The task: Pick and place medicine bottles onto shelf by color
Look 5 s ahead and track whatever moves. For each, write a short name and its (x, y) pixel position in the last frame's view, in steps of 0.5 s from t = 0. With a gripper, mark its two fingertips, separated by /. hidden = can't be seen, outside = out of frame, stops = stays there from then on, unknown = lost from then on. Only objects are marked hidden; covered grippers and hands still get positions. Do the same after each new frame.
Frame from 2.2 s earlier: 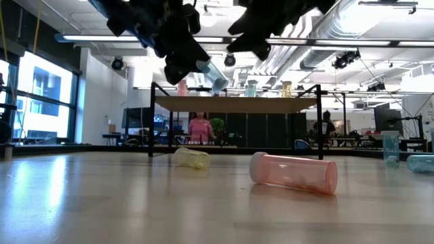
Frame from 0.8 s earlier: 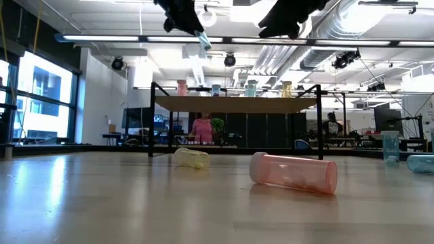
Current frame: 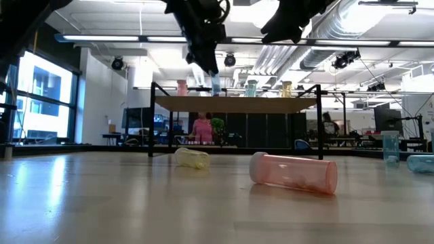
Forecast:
blue medicine bottle: (214, 81) (215, 89) stops
robot's left gripper: (213, 75)/(215, 73) (213, 82)/(215, 80) (214, 84)/(216, 83) (214, 85)/(216, 83) (214, 85)/(216, 83) (214, 85)/(217, 83) (203, 88)/(206, 86) (200, 72)/(203, 72) (222, 59)/(226, 58) (216, 79)/(219, 79) (221, 69)/(226, 67)
robot's right gripper: (262, 34)/(263, 42) (262, 34)/(263, 43) (262, 34)/(263, 43) (262, 35)/(263, 43) (263, 35)/(263, 44) (263, 35)/(264, 44) (263, 35)/(264, 44) (263, 35)/(264, 44) (267, 39)/(267, 48) stops

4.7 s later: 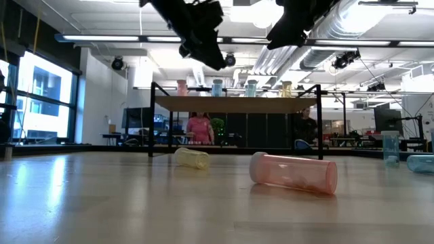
robot's left gripper: (219, 68)/(224, 67) (226, 69)/(232, 67) (219, 74)/(227, 73) (222, 84)/(231, 83) (217, 61)/(225, 62) (195, 36)/(197, 34) (189, 38)/(189, 33) (189, 37)/(189, 31) (183, 47)/(182, 41) (172, 35)/(170, 28) (161, 48)/(158, 42)
robot's right gripper: (267, 40)/(268, 49) (267, 39)/(267, 48) (263, 36)/(264, 44) (263, 36)/(264, 44) (264, 40)/(265, 47) (268, 41)/(271, 48) (288, 65)/(290, 71) (316, 56)/(317, 70) (313, 5)/(314, 28) outside/(266, 15) outside/(236, 10)

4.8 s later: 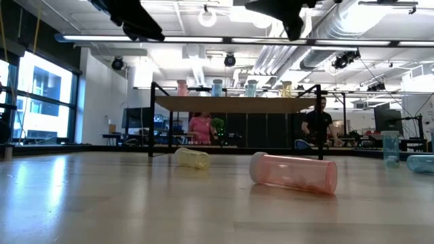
yellow medicine bottle: (192, 159) (192, 159) (192, 159) (192, 159) (193, 158) (194, 158) (196, 158) (197, 152) (199, 122) (208, 59) (221, 1)
robot's left gripper: (164, 39)/(161, 33) (161, 55)/(158, 48) (161, 59)/(160, 54) (160, 61)/(160, 58) (160, 61)/(160, 58) (160, 61)/(160, 58) (160, 61)/(160, 59) (160, 61)/(160, 58) (162, 54)/(162, 50) (162, 43)/(162, 39) (176, 9)/(173, 0)
robot's right gripper: outside/(245, 7) outside/(216, 7) (191, 54)/(200, 68) (192, 105)/(206, 118) (191, 155)/(207, 163) (198, 163)/(214, 169) (205, 163)/(214, 166) (206, 162)/(211, 163) (203, 130)/(208, 133) (212, 62)/(215, 66) outside

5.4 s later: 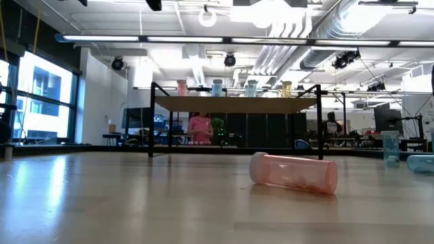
yellow medicine bottle: hidden hidden hidden hidden hidden (203, 0) (200, 20) (211, 35) (218, 29) stops
robot's left gripper: outside outside outside outside outside outside (203, 24)/(202, 19) (219, 43)/(218, 38) (224, 27)/(224, 22) stops
robot's right gripper: outside outside outside outside outside outside/(216, 1) outside (212, 8)/(215, 19) (212, 10)/(215, 22) (212, 14)/(214, 23) (213, 15)/(215, 22)

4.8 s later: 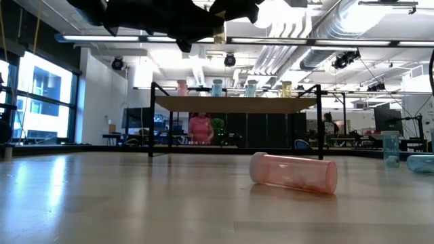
yellow medicine bottle: (220, 26) (220, 26) (220, 26) (221, 25) (233, 22) (261, 17) (278, 33) (287, 63) (293, 87) stops
robot's right gripper: (212, 15)/(214, 22) (213, 16)/(215, 22) (213, 16)/(215, 22) (213, 16)/(215, 22) outside/(227, 6) outside (283, 41)/(286, 44) (287, 66)/(291, 68) (286, 76)/(291, 79) (286, 81)/(290, 83) (286, 81)/(290, 83)

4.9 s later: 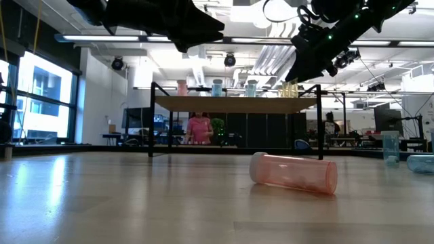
robot's left gripper: (223, 36)/(224, 28) (223, 36)/(224, 28) (223, 36)/(224, 28) (221, 44)/(222, 37) (215, 53)/(215, 46) (212, 53)/(210, 45) (210, 56)/(207, 48) (212, 12)/outside outside (246, 17)/outside (280, 87)/(262, 76)
robot's right gripper: (286, 81)/(290, 83) (286, 81)/(291, 84) (282, 76)/(288, 79) (283, 56)/(289, 62) (282, 27)/(285, 38) (294, 46)/(296, 58) (313, 64)/(318, 75) (307, 68)/(314, 78) (305, 66)/(312, 76) (304, 65)/(311, 75) (302, 63)/(309, 73)

